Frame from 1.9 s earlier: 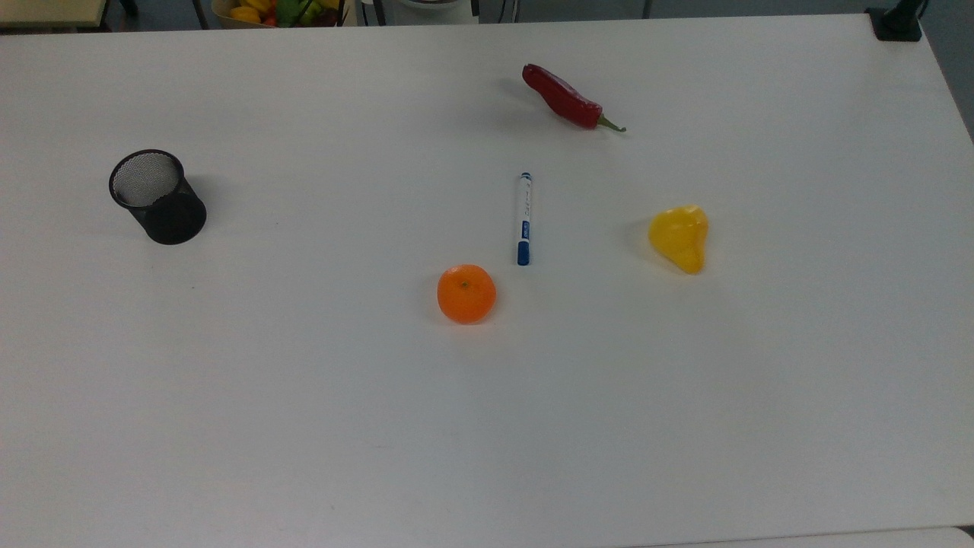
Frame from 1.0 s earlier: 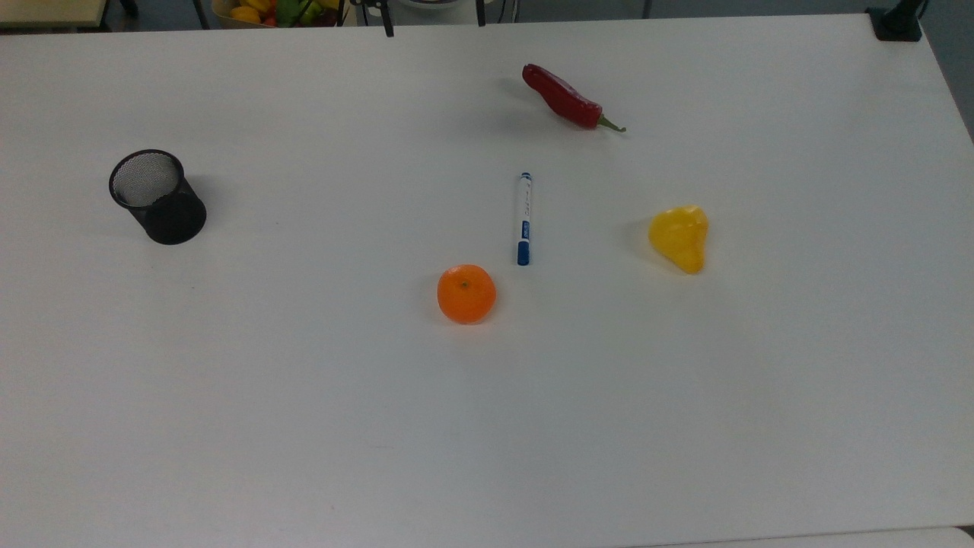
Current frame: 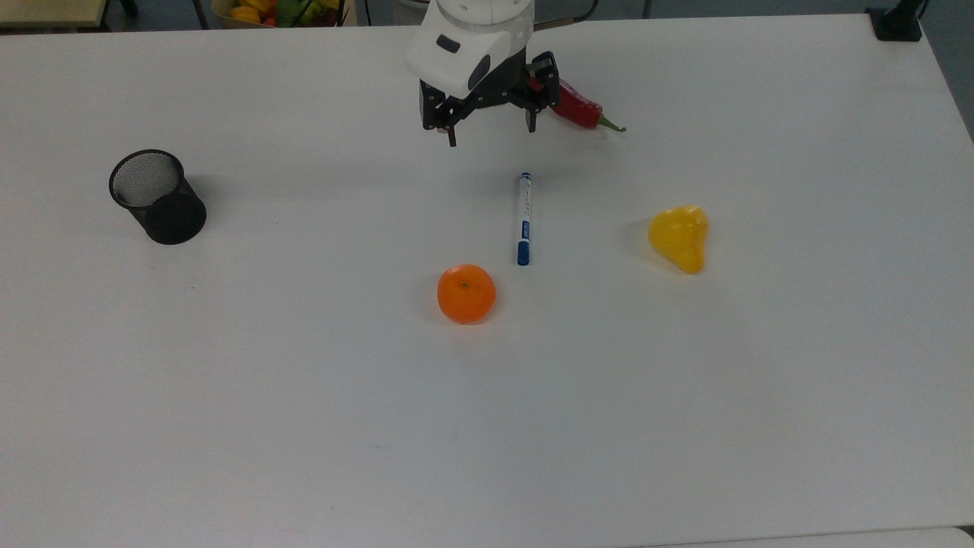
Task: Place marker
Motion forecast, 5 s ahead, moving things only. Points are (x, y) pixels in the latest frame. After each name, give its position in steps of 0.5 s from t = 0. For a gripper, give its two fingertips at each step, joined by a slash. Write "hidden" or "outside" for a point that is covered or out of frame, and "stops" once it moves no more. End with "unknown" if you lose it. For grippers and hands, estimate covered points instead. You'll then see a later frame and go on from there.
blue and white marker: (524, 218) (524, 218) (524, 218) (524, 218) (524, 218) (523, 218) (517, 212) (508, 183) (466, 87) (399, 21) (304, 8)
black two-finger gripper: (453, 146)/(533, 131) (470, 184)/(544, 169) (493, 216)/(562, 200) (495, 235)/(560, 220) (501, 242)/(548, 231) (512, 241)/(535, 236) (513, 233)/(527, 229) (503, 203)/(519, 200) (460, 110)/(478, 107) (388, 44)/(409, 44) (285, 21)/(307, 27)

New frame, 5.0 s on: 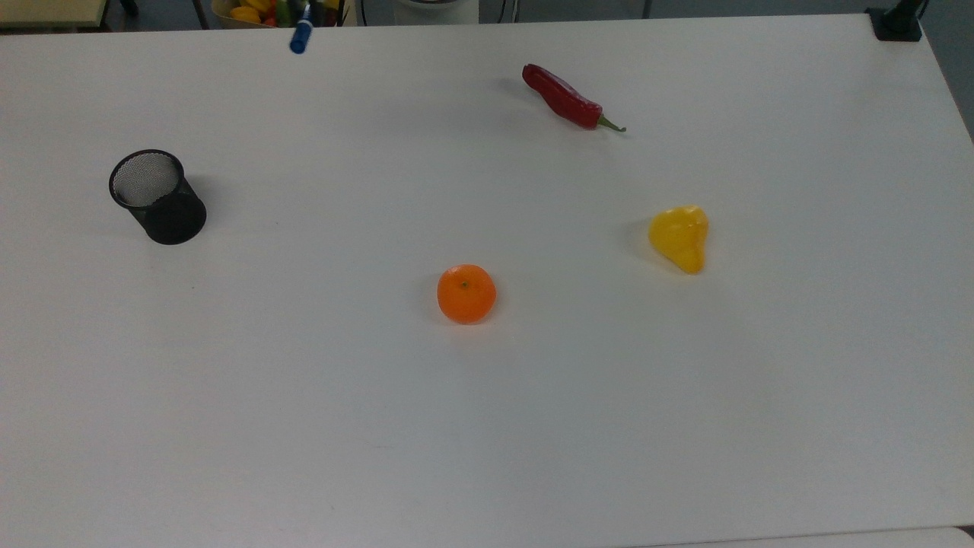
blue and white marker: (315, 5) (181, 44) (109, 116) (100, 170) (111, 183) (131, 187) (149, 196) stops
black two-finger gripper: (297, 18)/(318, 24) (162, 50)/(180, 59) (90, 118)/(106, 128) (83, 170)/(97, 180) (93, 181)/(106, 192) (96, 178)/(119, 192) (76, 163)/(132, 190) (57, 114)/(130, 148) outside outside outside

